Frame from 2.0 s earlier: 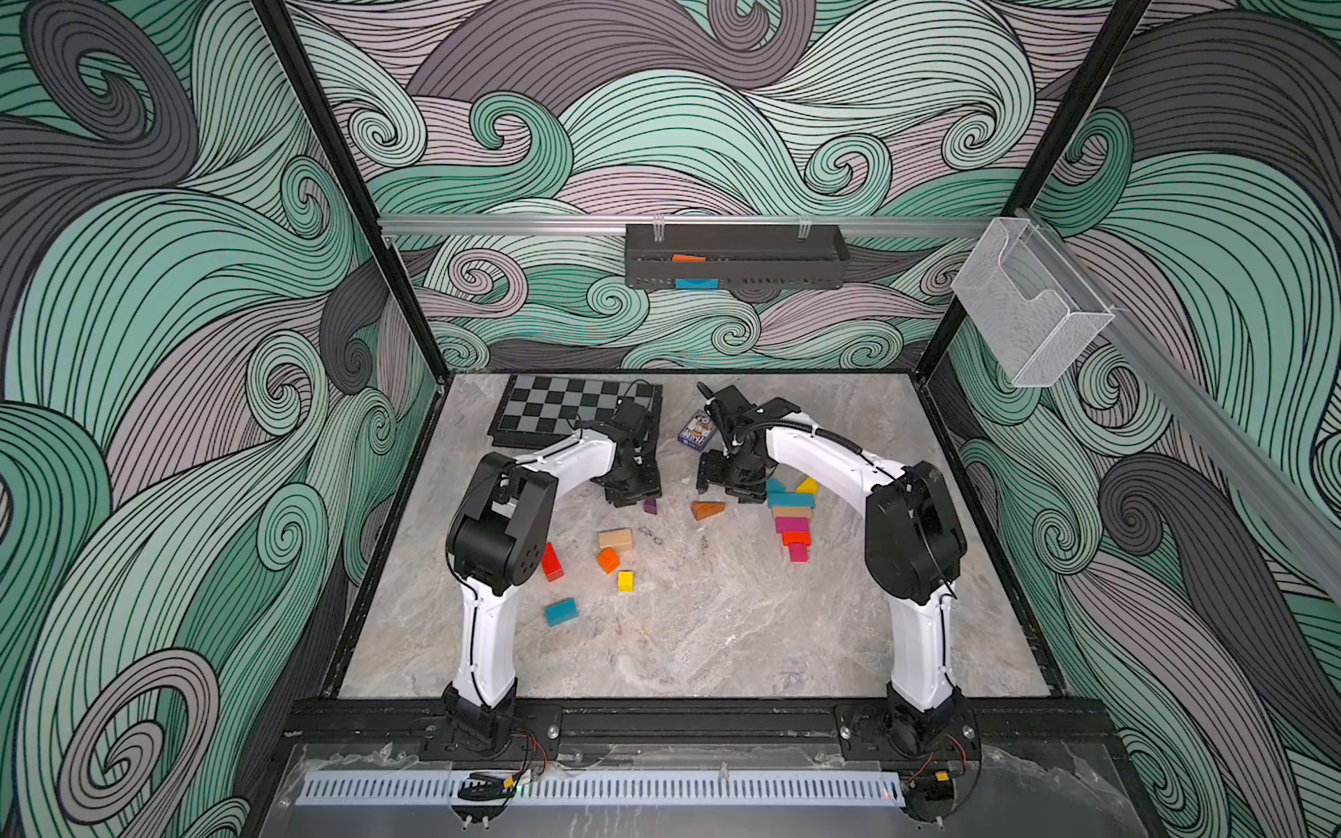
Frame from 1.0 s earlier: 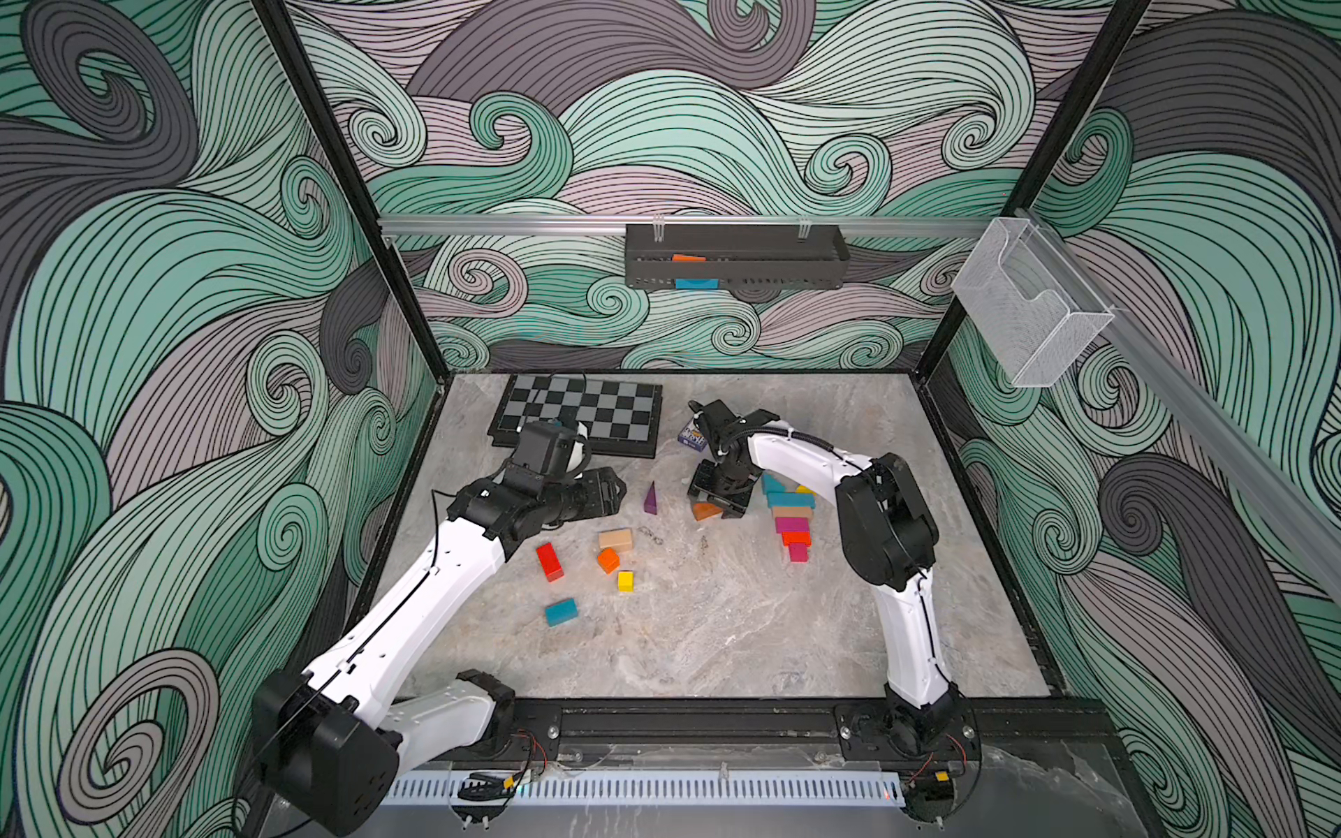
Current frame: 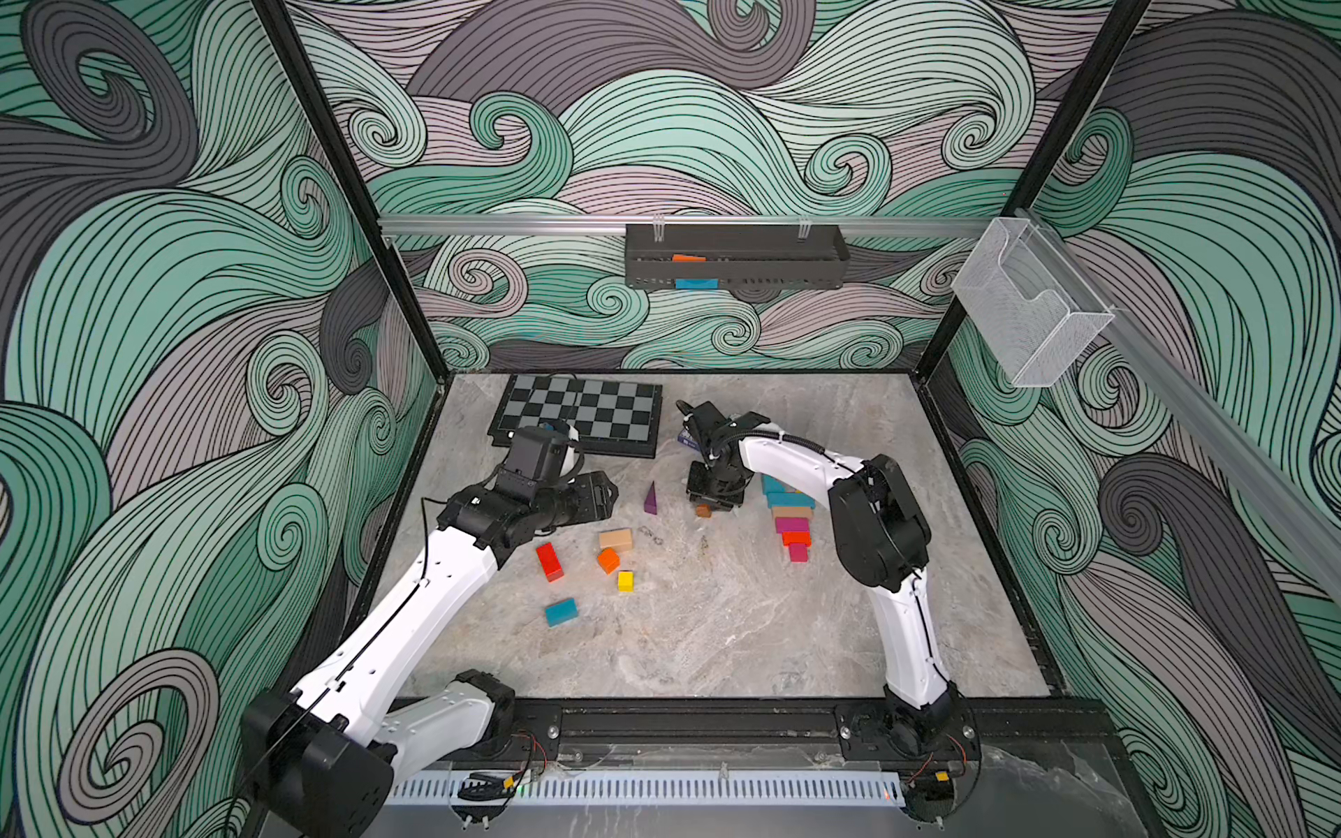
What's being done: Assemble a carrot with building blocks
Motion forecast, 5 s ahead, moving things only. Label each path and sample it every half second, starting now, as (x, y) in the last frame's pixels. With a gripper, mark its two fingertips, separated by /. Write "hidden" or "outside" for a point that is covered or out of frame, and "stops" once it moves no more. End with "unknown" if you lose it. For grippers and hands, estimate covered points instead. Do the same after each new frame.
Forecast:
left gripper: (608, 513)/(616, 490) (611, 513)/(620, 490) (612, 518)/(620, 497) (613, 521)/(622, 500) (611, 540)/(621, 521) (615, 550)/(624, 531) (618, 548)/(618, 529) (640, 539)/(639, 520) (667, 529)/(669, 510) stops
right gripper: (691, 501)/(714, 507) (701, 512)/(726, 514) (695, 503)/(720, 505) (685, 497)/(709, 501) (675, 493)/(708, 497) (693, 486)/(712, 488) (708, 492)/(722, 496) (717, 496)/(732, 501) stops

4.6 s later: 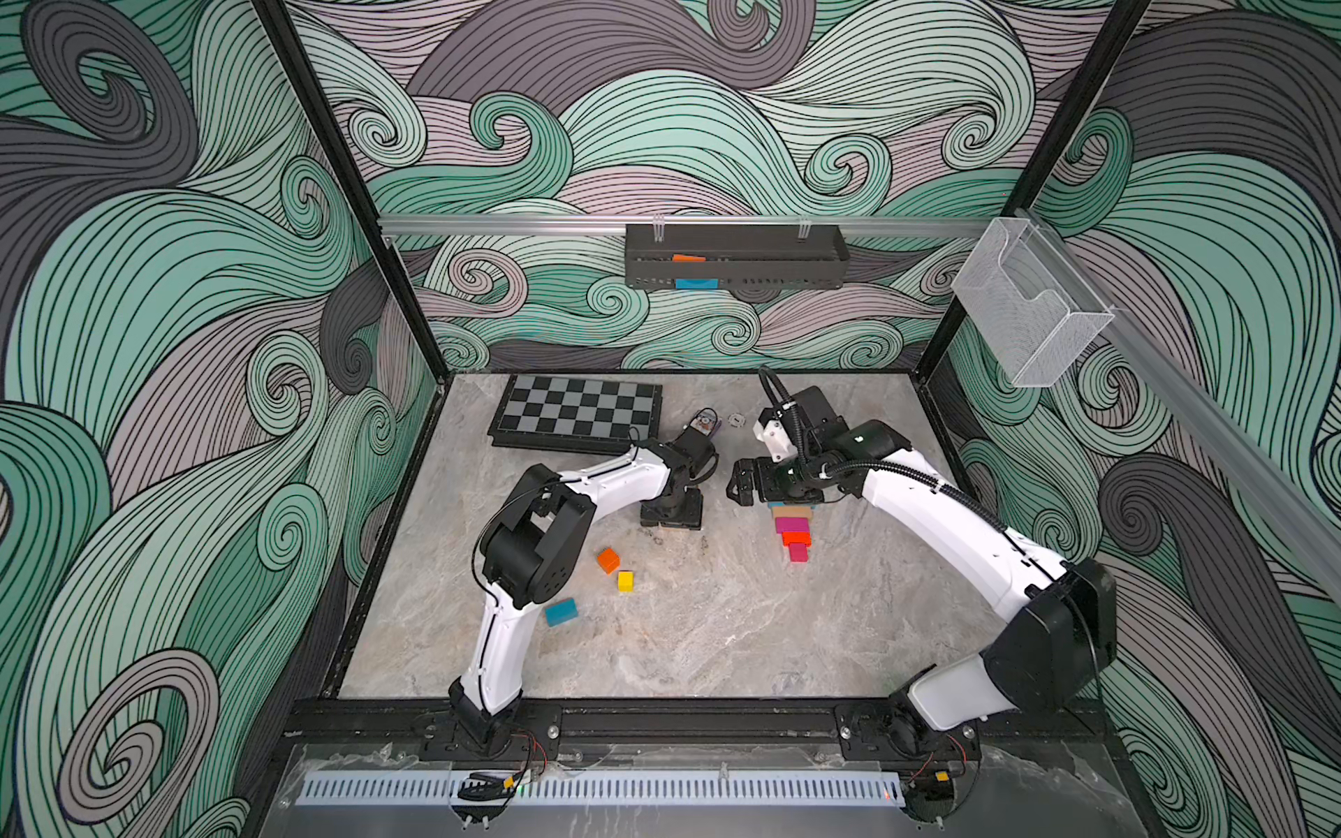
red rectangular block: hidden hidden (549, 561) (549, 561) (553, 561) (582, 536) (629, 542) (662, 564) (667, 569) stops
left gripper: (670, 528)/(675, 509) (665, 530)/(672, 508) (584, 528)/(607, 517) (540, 559)/(574, 547) (540, 565)/(566, 555) (570, 540)/(595, 535) (617, 543)/(641, 546) (650, 564)/(672, 571) (657, 569)/(678, 577) stops

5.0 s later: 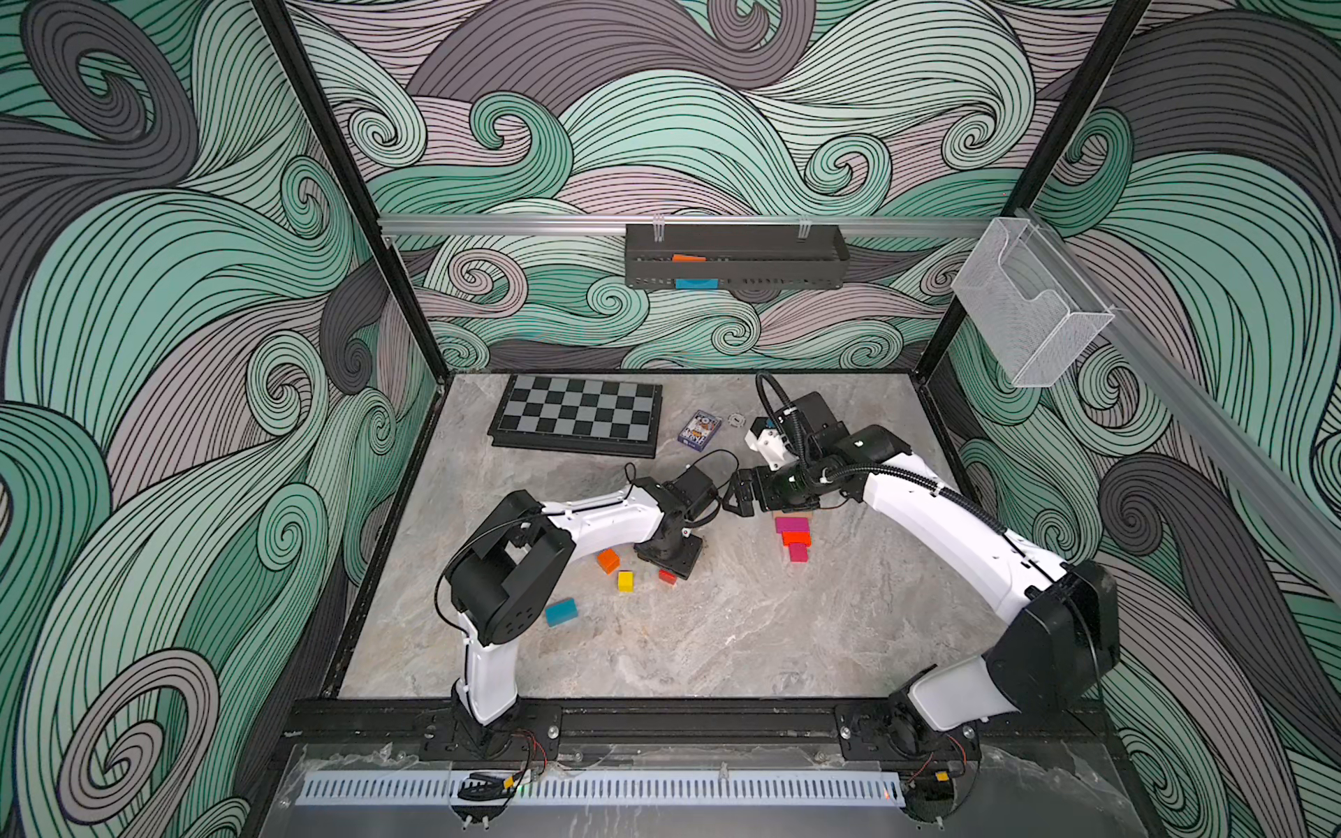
red rectangular block: (673, 564) (673, 564) (673, 564) (666, 560) (659, 544) (657, 539) (656, 537) (656, 536) (657, 538) (663, 544) hidden
left gripper: (660, 564)/(687, 574) (631, 538)/(656, 538) (603, 545)/(623, 537) (590, 548)/(609, 536) (589, 552)/(608, 540) (607, 552)/(624, 541) (630, 551)/(643, 542) (644, 546)/(656, 543) (652, 543)/(665, 545) (655, 551)/(670, 555) (658, 552)/(672, 556)
right gripper: (723, 507)/(740, 515) (721, 517)/(738, 528) (695, 568)/(708, 580) (668, 573)/(680, 584) (654, 552)/(666, 564) (669, 529)/(682, 540) (691, 507)/(704, 516) (701, 500)/(714, 508) stops

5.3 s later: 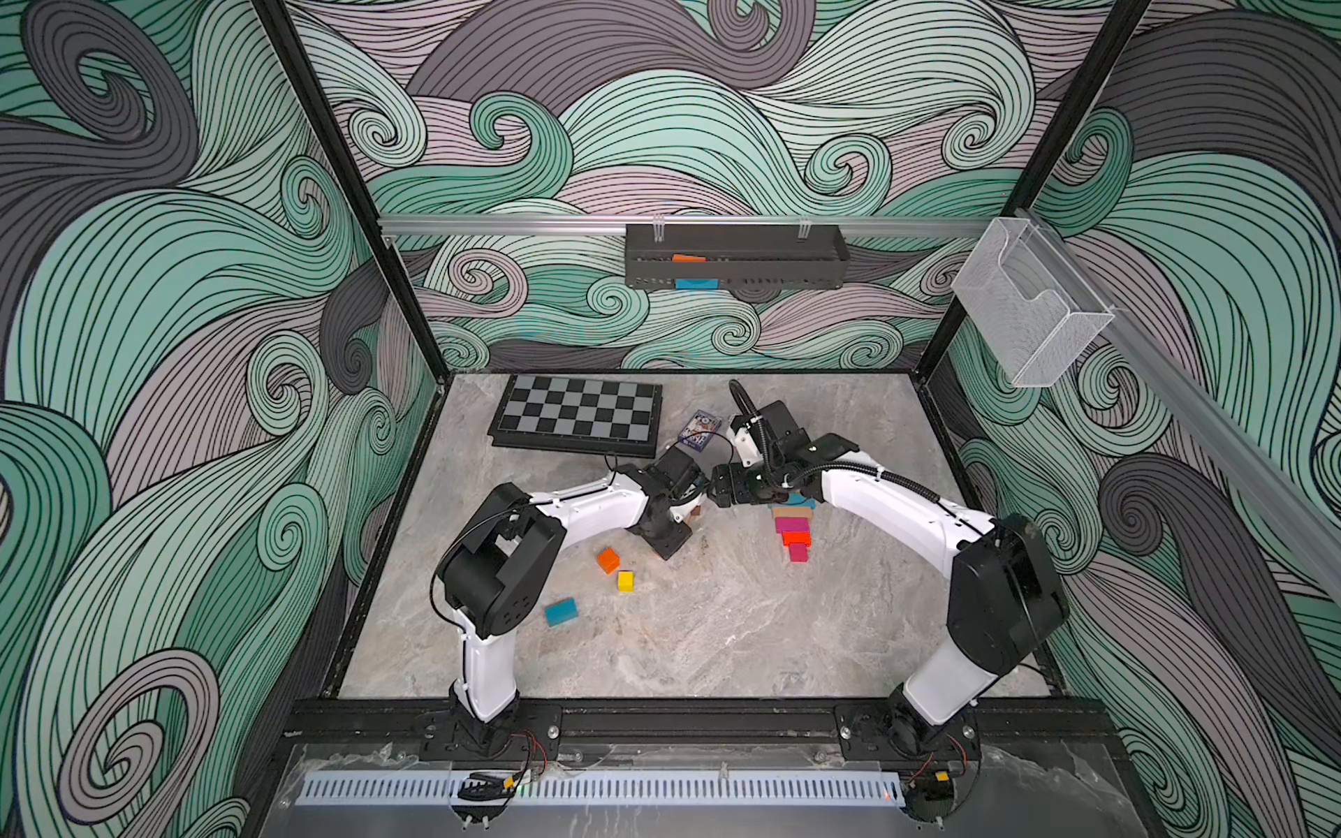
left gripper: (660, 551)/(673, 555) (650, 543)/(664, 538) (651, 551)/(665, 546) (654, 558)/(667, 552) (654, 559)/(667, 554) (652, 555)/(664, 551) (657, 553)/(669, 549) (664, 550)/(677, 546) (655, 535)/(668, 529) (627, 507)/(640, 499) (623, 507)/(635, 501)

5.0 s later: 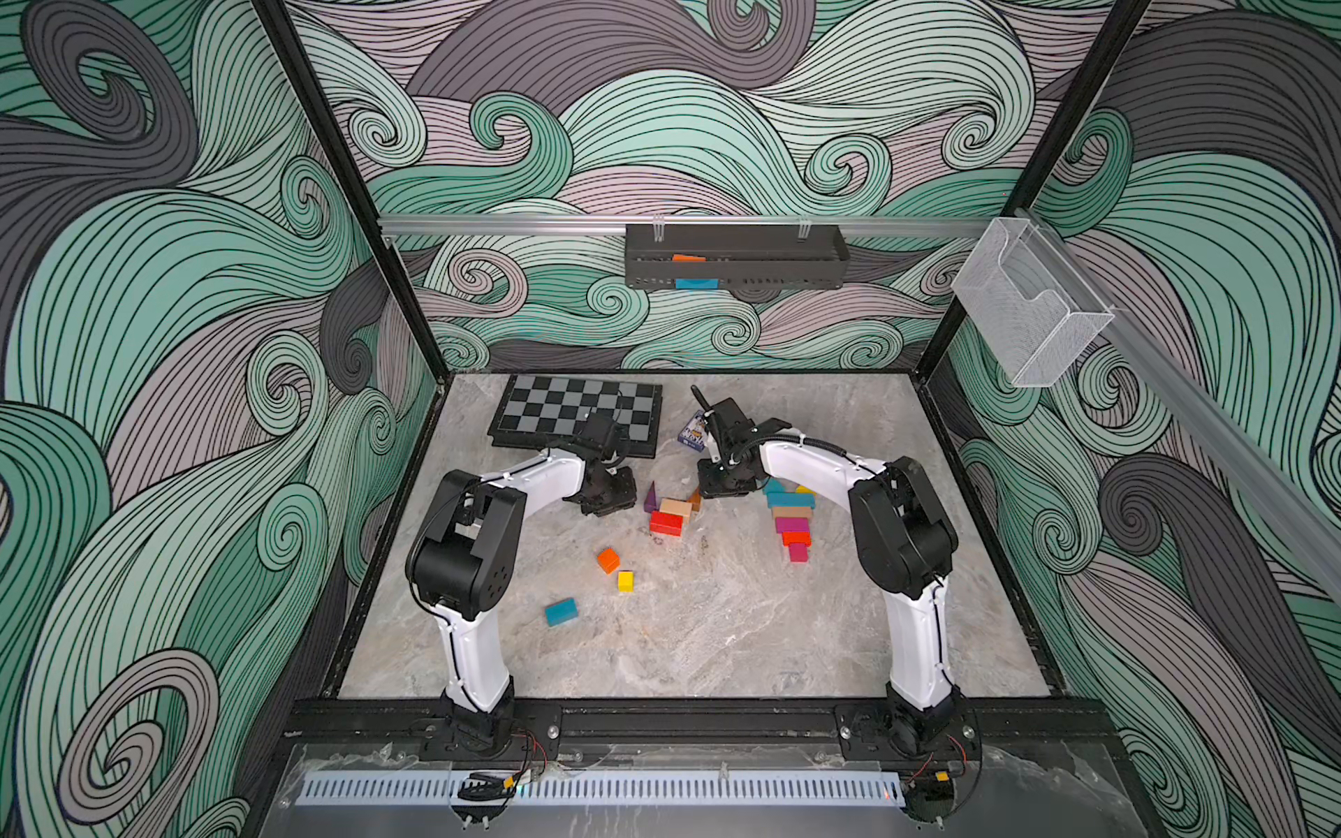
left gripper: (622, 507)/(635, 501) (625, 507)/(637, 501) (627, 507)/(639, 501) (627, 507)/(640, 501) (629, 507)/(642, 501) (618, 501)/(631, 493) (594, 502)/(606, 491) (582, 522)/(593, 509) stops
right gripper: (700, 492)/(712, 499) (692, 494)/(705, 500) (687, 493)/(699, 499) (685, 494)/(697, 499) (681, 494)/(694, 500) (669, 489)/(681, 495) (650, 489)/(662, 498) (641, 502)/(653, 513) (639, 501)/(652, 511) stops

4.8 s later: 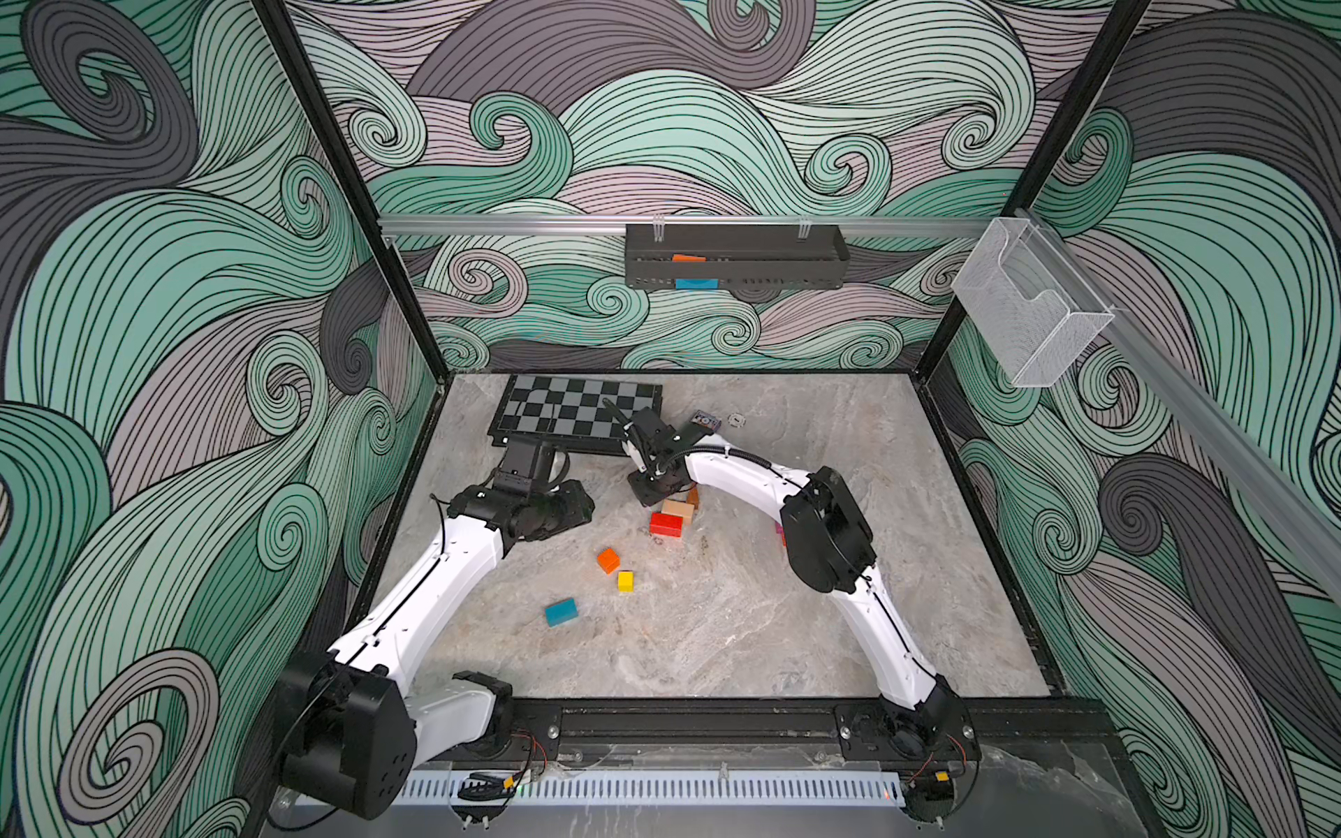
right gripper: (637, 494)/(650, 505) (652, 486)/(664, 497) (654, 488)/(666, 499) (656, 490)/(668, 501) (656, 492)/(668, 503) (641, 505)/(655, 518) (630, 515)/(644, 529) (625, 523)/(637, 536) (629, 528)/(641, 541) stops

